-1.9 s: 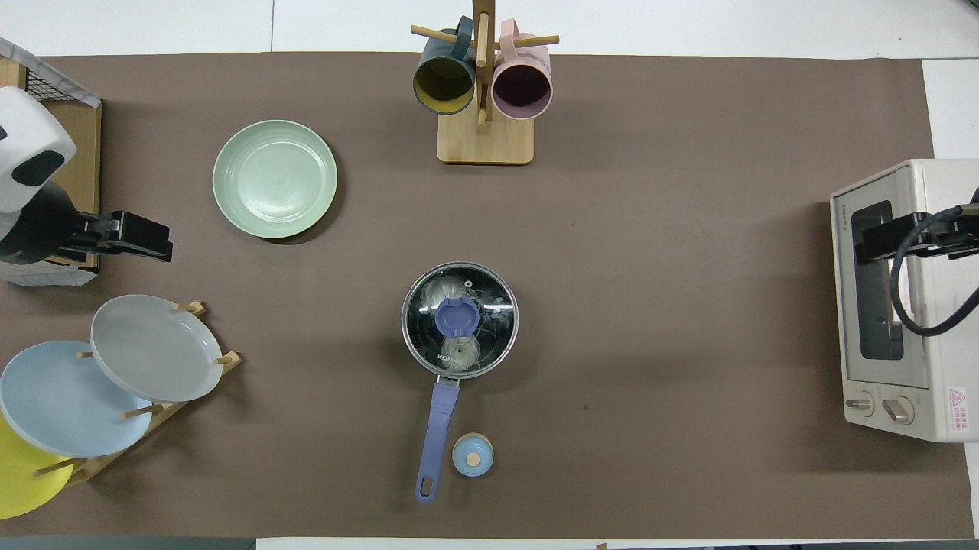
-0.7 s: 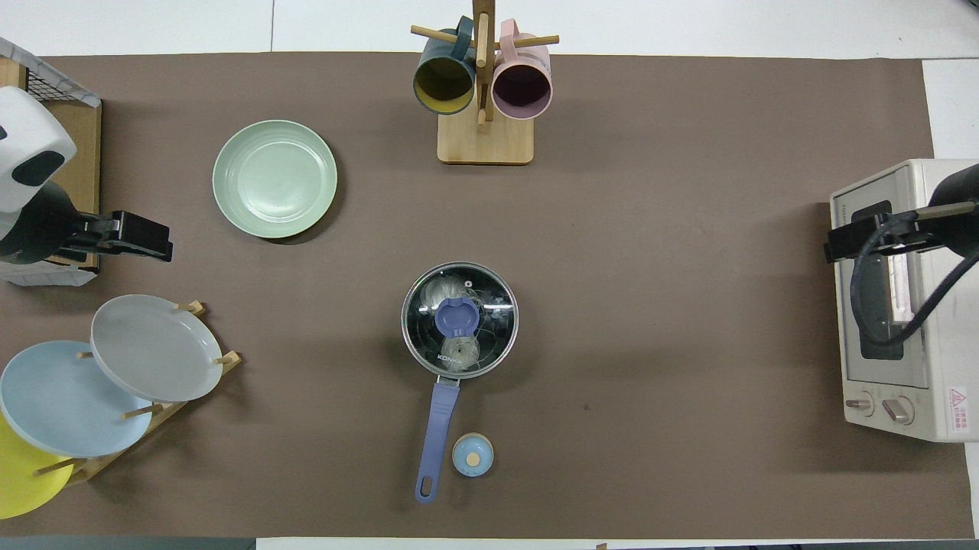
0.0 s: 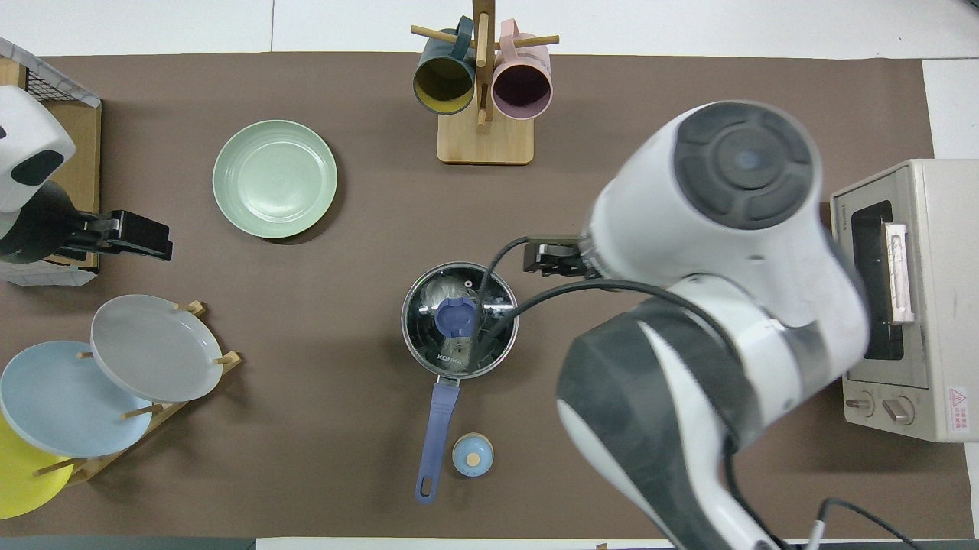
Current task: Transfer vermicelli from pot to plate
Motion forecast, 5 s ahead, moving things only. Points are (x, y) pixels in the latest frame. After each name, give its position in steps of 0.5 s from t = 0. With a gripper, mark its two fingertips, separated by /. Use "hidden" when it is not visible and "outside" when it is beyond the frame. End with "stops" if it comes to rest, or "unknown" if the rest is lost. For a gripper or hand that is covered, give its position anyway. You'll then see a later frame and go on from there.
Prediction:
glass lid with blue knob: (459, 319) (459, 319) (459, 319) (459, 319) (459, 319) (459, 319) (459, 319) (470, 306) (536, 256) (620, 219) (671, 219)
robot's left gripper: (161, 248)/(79, 249) (160, 245)/(79, 246) (160, 243)/(79, 244) (160, 241)/(79, 242) (160, 239)/(79, 239) (160, 239)/(79, 239) (160, 239)/(79, 239) (160, 238)/(79, 238) (197, 239)/(117, 233) (368, 258)/(295, 248) (467, 293)/(408, 280)
robot's right gripper: (624, 273)/(549, 268) (507, 304)/(438, 295) (495, 318)/(430, 314) (488, 323)/(425, 323) (491, 322)/(434, 323) (487, 320)/(433, 321) (481, 317)/(439, 319) (488, 305)/(445, 308) (558, 243)/(513, 251) (658, 200)/(615, 212) (722, 201)/(680, 210)

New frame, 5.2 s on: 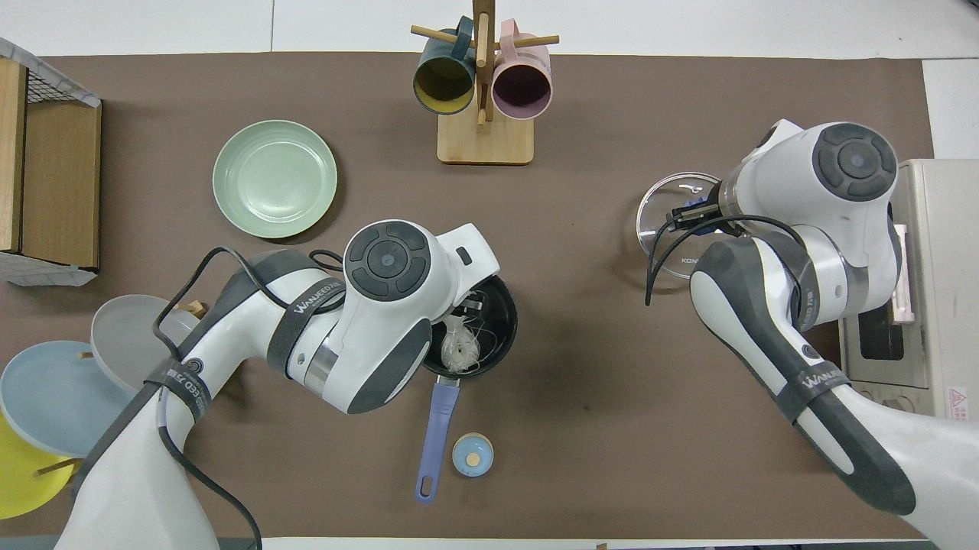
glass lid with blue knob: (690, 225) (693, 254) stops
white vermicelli bundle: (456, 322) (456, 322) (456, 322) (456, 322) (414, 299) (352, 266) (247, 199) (241, 182) (241, 182) (256, 181) (271, 180)
robot's left gripper: (467, 305)/(410, 292) (476, 316)/(420, 307) (486, 320)/(431, 314) (471, 318)/(447, 316) (453, 309)/(442, 308) (371, 269)/(356, 268) (235, 185)/(221, 184) (239, 171)/(227, 170) (231, 173)/(219, 172) (257, 172)/(245, 171) (271, 170)/(254, 167)
robot's right gripper: (719, 215)/(679, 223) (721, 245)/(683, 252) (736, 245)/(681, 255) (783, 224)/(717, 234) (871, 222)/(788, 230) (894, 273)/(806, 278) (893, 264)/(805, 268) stops

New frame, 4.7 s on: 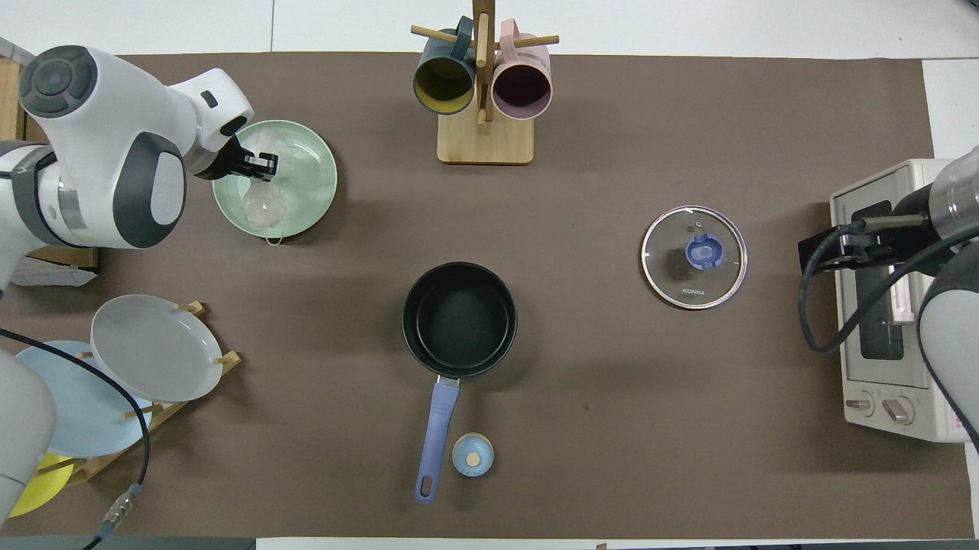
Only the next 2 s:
robot's left gripper: (268, 171)/(257, 170) (270, 165)/(234, 160) (197, 192)/(121, 186) (167, 262)/(83, 260) (133, 261)/(50, 269)
robot's right gripper: (896, 265)/(808, 267) (897, 260)/(809, 263) (902, 254)/(814, 255) (905, 248)/(817, 250) (921, 248)/(833, 247)

